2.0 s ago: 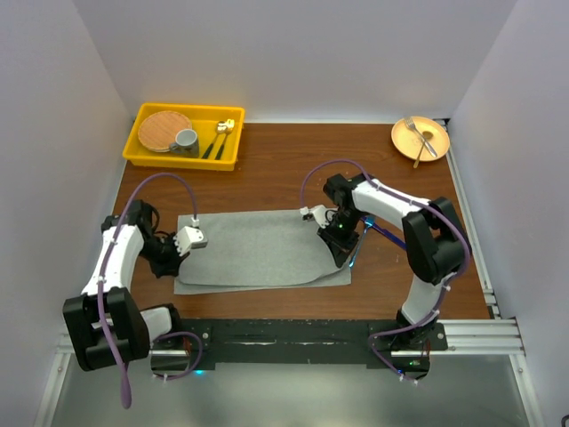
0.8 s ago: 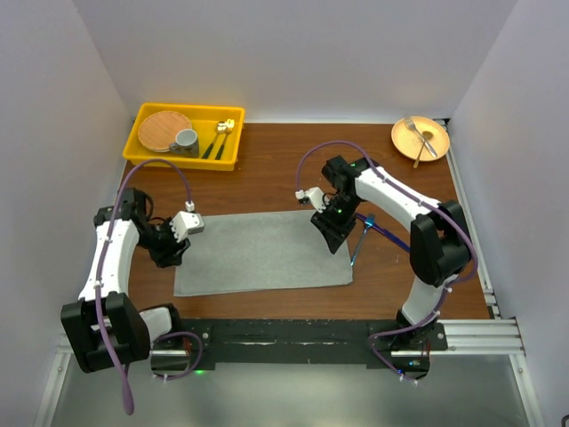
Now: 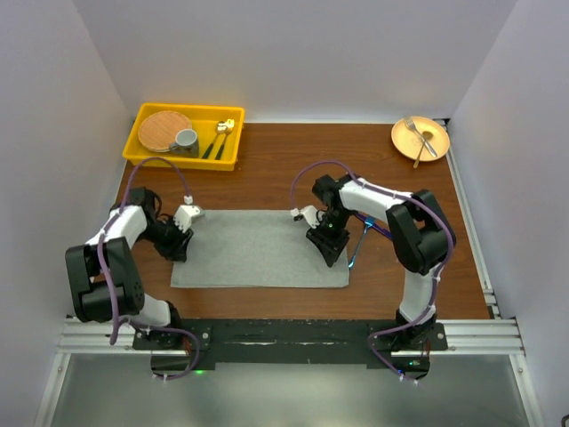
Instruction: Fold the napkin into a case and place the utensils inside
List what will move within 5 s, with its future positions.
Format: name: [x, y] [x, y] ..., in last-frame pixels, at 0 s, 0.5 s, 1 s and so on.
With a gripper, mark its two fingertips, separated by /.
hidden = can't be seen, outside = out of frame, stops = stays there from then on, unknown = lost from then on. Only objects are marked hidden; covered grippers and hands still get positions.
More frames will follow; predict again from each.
robot's left gripper: [181, 254]/[185, 259] [163, 157]/[191, 174] [221, 213]/[239, 212] [234, 214]/[247, 205] [215, 212]/[225, 200] [202, 212]/[211, 199] [201, 213]/[212, 200] [200, 214]/[212, 201] [200, 213]/[212, 201] [201, 212]/[212, 200] [247, 195]/[260, 189]
robot's right gripper: [329, 266]/[333, 260] [295, 166]/[317, 145] [271, 217]/[288, 218] [256, 215]/[268, 221] [258, 217]/[270, 224] [254, 215]/[266, 223] [228, 214]/[237, 225] [259, 200]/[265, 213] [293, 195]/[299, 209] [306, 199]/[311, 210] [297, 198]/[297, 199]

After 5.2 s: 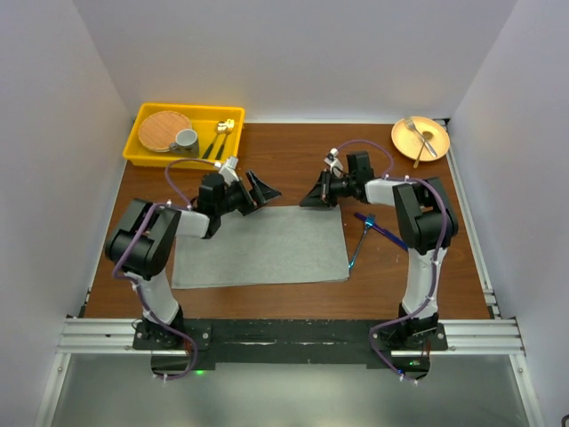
grey napkin: [260, 246] [260, 246] [260, 246] [260, 246] [260, 246] [257, 242] [249, 236] stops
robot's left gripper: [265, 202]/[279, 193] [237, 203]/[249, 192] [187, 205]/[199, 192] [166, 170]/[192, 176] [204, 235]/[210, 242] [199, 234]/[202, 236] [185, 219]/[191, 223] [182, 237]/[187, 241] [196, 259]/[200, 263] [196, 245]/[203, 251] [188, 236]/[195, 240]
robot's right gripper: [300, 204]/[300, 204] [304, 215]/[304, 215] [305, 216]/[305, 216] [298, 194]/[306, 196] [318, 223]/[323, 222] [320, 228]/[324, 227] [318, 221]/[325, 220] [317, 235]/[323, 234] [311, 205]/[318, 203] [313, 199]/[321, 196] [317, 233]/[323, 231]

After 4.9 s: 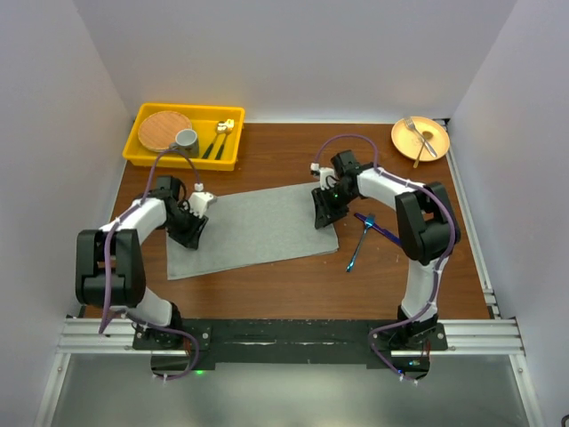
grey napkin: [250, 230] [248, 233] [248, 233] [249, 233] [258, 234] [276, 236] [286, 238] [285, 238] [264, 240] stops
robot's left gripper: [190, 243]/[196, 248] [177, 219]/[188, 222] [162, 223]/[174, 225] [171, 225]/[176, 227] [190, 215]/[190, 215] [268, 219]/[268, 219] [308, 228]/[310, 229] [241, 198]/[253, 202] [202, 218]/[213, 220] [203, 240]/[205, 240] [209, 217]/[214, 219]
robot's right gripper: [316, 227]/[323, 225] [308, 258]/[314, 255] [319, 240]/[328, 238] [332, 244]/[342, 242] [329, 246]/[337, 245] [329, 246]/[336, 245] [329, 246]/[335, 246] [324, 251]/[325, 251] [278, 264]/[282, 263] [303, 217]/[309, 216] [306, 235]/[314, 234]

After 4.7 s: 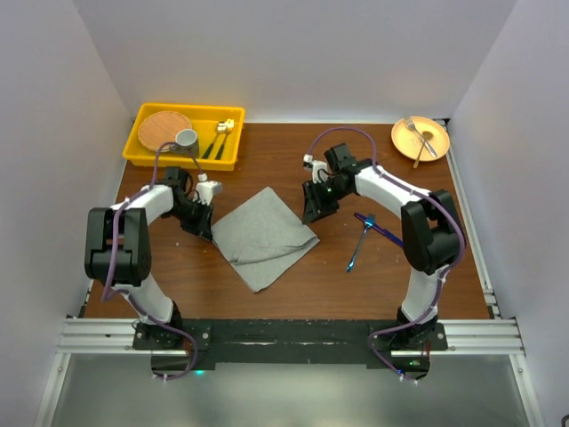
robot's left gripper: [209, 238]/[211, 238] [194, 202]/[206, 207] [231, 207]/[243, 219] [240, 220]/[251, 230] [248, 230]/[256, 238] [240, 245]/[243, 256] [239, 247]/[242, 265] [253, 256]/[256, 271] [257, 263]/[258, 276] [256, 266]/[256, 269] [261, 265]/[261, 265]
robot's right gripper: [303, 222]/[310, 221] [307, 231]/[314, 230] [307, 235]/[316, 235] [308, 238]/[315, 238] [311, 239]/[313, 239] stops

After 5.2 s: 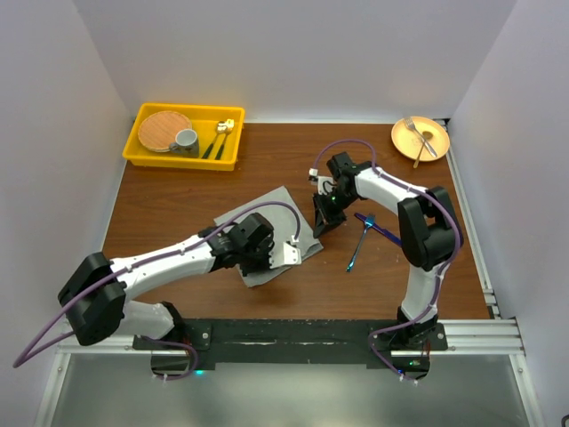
robot's left gripper: [262, 265]/[262, 265] [265, 266]/[265, 266] [261, 262]/[262, 278] [236, 234]/[241, 243] [244, 240]/[247, 243] [247, 208]/[259, 226] [249, 162]/[267, 181] [274, 197]/[283, 191] [270, 200]/[277, 189] [259, 207]/[265, 195] [236, 210]/[243, 198]
robot's right gripper: [315, 236]/[315, 236] [316, 235]/[316, 235] [314, 239]/[320, 239] [308, 228]/[318, 226] [311, 256]/[316, 255] [312, 230]/[331, 219] [296, 169]/[313, 155] [272, 178]/[286, 186] [267, 183]/[279, 196] [272, 194]/[284, 205] [271, 193]/[284, 202]

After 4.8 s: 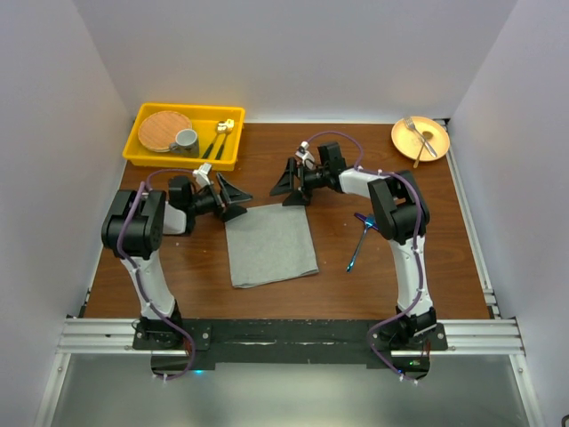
robot's left gripper: [246, 209]/[252, 197] [242, 191]/[252, 187] [274, 205]/[274, 205] [269, 217]/[269, 217] stops
robot's right gripper: [272, 194]/[284, 204] [272, 188]/[286, 197] [280, 214]/[294, 225] [284, 227]/[298, 237] [270, 246]/[280, 252] [279, 262]/[288, 268] [281, 260]/[288, 263] [284, 276]/[293, 283] [275, 235]/[282, 240] [280, 239]/[288, 248] [272, 212]/[279, 222]

